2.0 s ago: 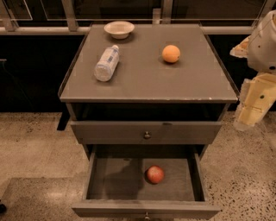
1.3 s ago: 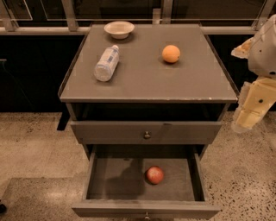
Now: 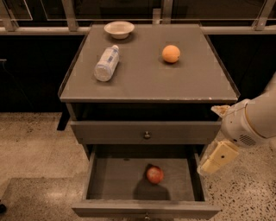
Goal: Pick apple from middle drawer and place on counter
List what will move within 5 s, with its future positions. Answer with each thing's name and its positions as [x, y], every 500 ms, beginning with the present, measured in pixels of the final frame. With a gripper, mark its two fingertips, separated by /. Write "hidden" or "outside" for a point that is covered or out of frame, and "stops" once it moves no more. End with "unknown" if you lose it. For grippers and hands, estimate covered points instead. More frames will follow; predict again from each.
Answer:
robot gripper: [200, 172]/[212, 108] [187, 196]/[215, 140] [182, 215]/[211, 167] [180, 215]/[208, 169] [172, 215]/[200, 174] [163, 208]/[191, 171] [159, 203]/[188, 169] [159, 203]/[188, 169] [154, 199]/[183, 167] [149, 193]/[177, 164] [142, 190]/[169, 163]

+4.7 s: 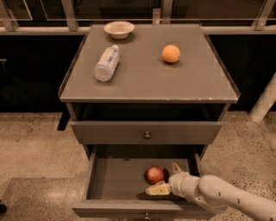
red apple: [155, 175] [154, 174] [153, 175] [150, 176] [148, 177] [152, 171] [156, 165] [158, 160] [157, 158] [157, 154] [163, 144]
robot gripper: [146, 191]/[174, 163] [139, 190]/[166, 163] [137, 188]/[161, 165] [138, 185]/[157, 166] [138, 181]/[153, 168] [142, 176]/[156, 162] [145, 170]/[158, 156] [147, 166]/[160, 151] [146, 163]/[159, 148] [146, 159]/[159, 144] [152, 151]/[165, 133]

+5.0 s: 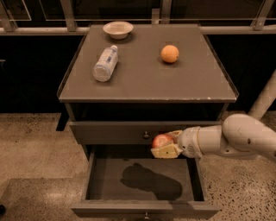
red apple: [163, 144] [173, 132] [175, 125] [174, 118] [175, 107] [171, 86] [166, 74] [164, 67] [163, 64] stops
robot gripper: [152, 151]/[165, 133] [160, 140]/[175, 120] [162, 133]/[176, 112] [160, 127]/[175, 104] [160, 117]/[175, 91] [157, 96]/[171, 71] [154, 83]/[166, 61] [152, 74]/[166, 55] [152, 71]/[166, 53] stops

